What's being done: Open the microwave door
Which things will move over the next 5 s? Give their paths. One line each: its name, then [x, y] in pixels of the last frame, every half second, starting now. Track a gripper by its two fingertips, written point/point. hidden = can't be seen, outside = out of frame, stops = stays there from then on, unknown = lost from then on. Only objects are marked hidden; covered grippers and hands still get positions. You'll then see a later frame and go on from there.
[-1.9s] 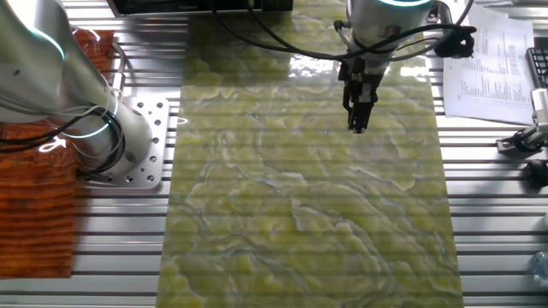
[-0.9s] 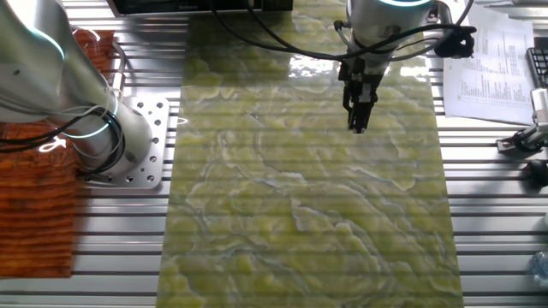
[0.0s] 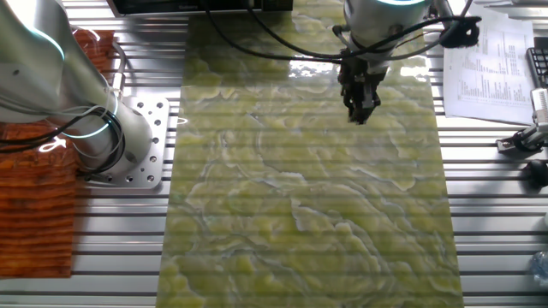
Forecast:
gripper: [345, 92]/[354, 118] [348, 104]/[350, 108] [347, 102]/[347, 102] [340, 91]/[340, 91] [330, 78]/[330, 78] stops

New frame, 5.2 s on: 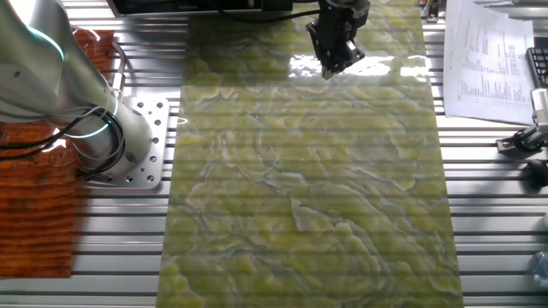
gripper: [328, 75]/[328, 75] [328, 75]/[328, 75] [327, 74]/[327, 74] [327, 74]/[327, 74] [323, 62]/[323, 62] [309, 44]/[309, 44] [307, 43]/[307, 43] [303, 33]/[303, 33] [289, 17]/[292, 17] [281, 12]/[290, 12] [280, 11]/[289, 10]

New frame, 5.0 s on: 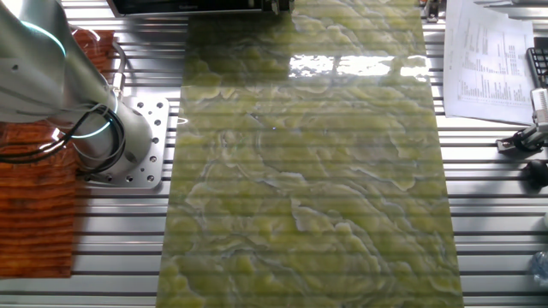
gripper: [280, 11]/[289, 10] outside outside outside outside outside outside outside outside stops

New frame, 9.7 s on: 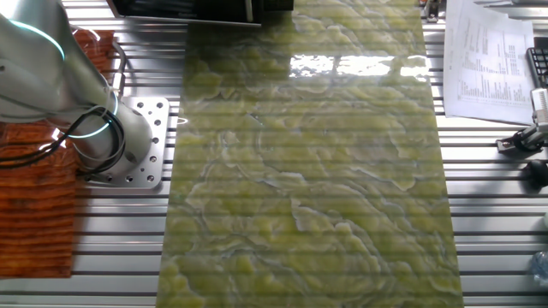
gripper: outside outside outside outside outside outside/[275, 3] outside/[279, 7] outside/[277, 7] outside/[277, 6] outside/[273, 8] outside/[269, 8]

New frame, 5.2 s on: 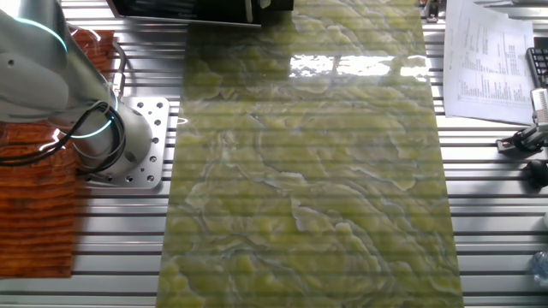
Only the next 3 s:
gripper: [262, 0]/[267, 7] [263, 4]/[263, 4] [270, 11]/[270, 11] [293, 42]/[293, 42] [295, 60]/[295, 60] [295, 60]/[295, 60] [304, 77]/[304, 77]

